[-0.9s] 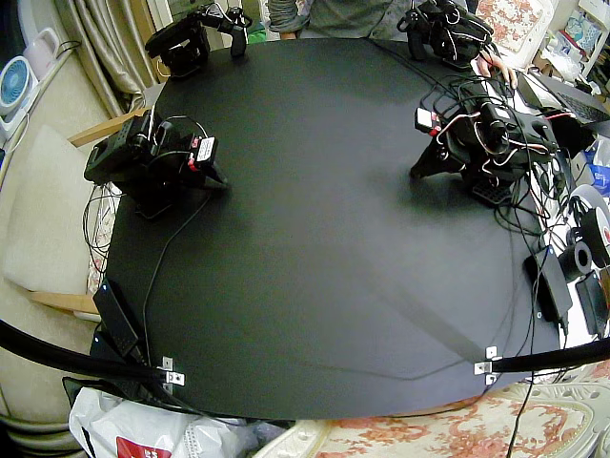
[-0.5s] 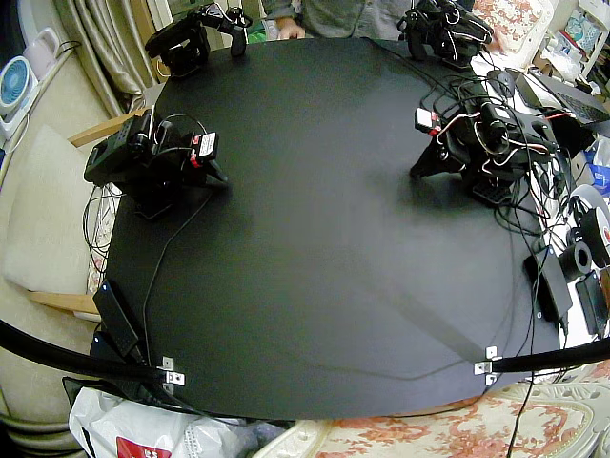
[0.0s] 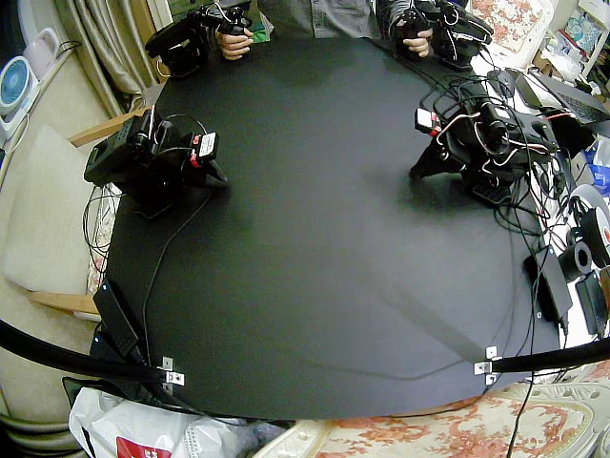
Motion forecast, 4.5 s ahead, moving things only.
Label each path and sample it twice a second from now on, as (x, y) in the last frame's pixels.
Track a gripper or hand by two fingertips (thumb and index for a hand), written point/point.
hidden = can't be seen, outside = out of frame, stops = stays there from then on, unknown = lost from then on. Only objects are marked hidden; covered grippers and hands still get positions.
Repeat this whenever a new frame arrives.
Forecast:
left gripper: (224, 184)/(228, 180) (225, 187)/(228, 183) (232, 194)/(236, 190) (267, 216)/(271, 208) (302, 238)/(306, 227) (313, 238)/(318, 224) (227, 149)/(234, 138) (184, 130)/(187, 120) (221, 190)/(225, 186) (221, 188)/(225, 184)
right gripper: (414, 177)/(411, 173) (407, 174)/(403, 169) (401, 171)/(396, 166) stops
operator's left hand: (242, 26)/(253, 34) (242, 26)/(253, 34) (246, 25)/(256, 31) (266, 17)/(274, 20) (285, 9)/(292, 10) (301, 3)/(306, 1) outside (227, 1)/(234, 1) (239, 28)/(247, 37) (297, 24)/(302, 32)
operator's right hand: (405, 22)/(417, 34) (400, 22)/(411, 35) (397, 22)/(406, 35) (397, 22)/(406, 35) (397, 23)/(406, 35) (397, 23)/(406, 35) (397, 23)/(406, 35) (396, 22)/(406, 35) (398, 22)/(408, 35) (413, 35)/(421, 50)
hand with navy sleeve: outside outside outside outside outside (346, 235)/(312, 327) (374, 160)/(330, 267) outside (498, 7)/(506, 14) (536, 69)/(557, 80)

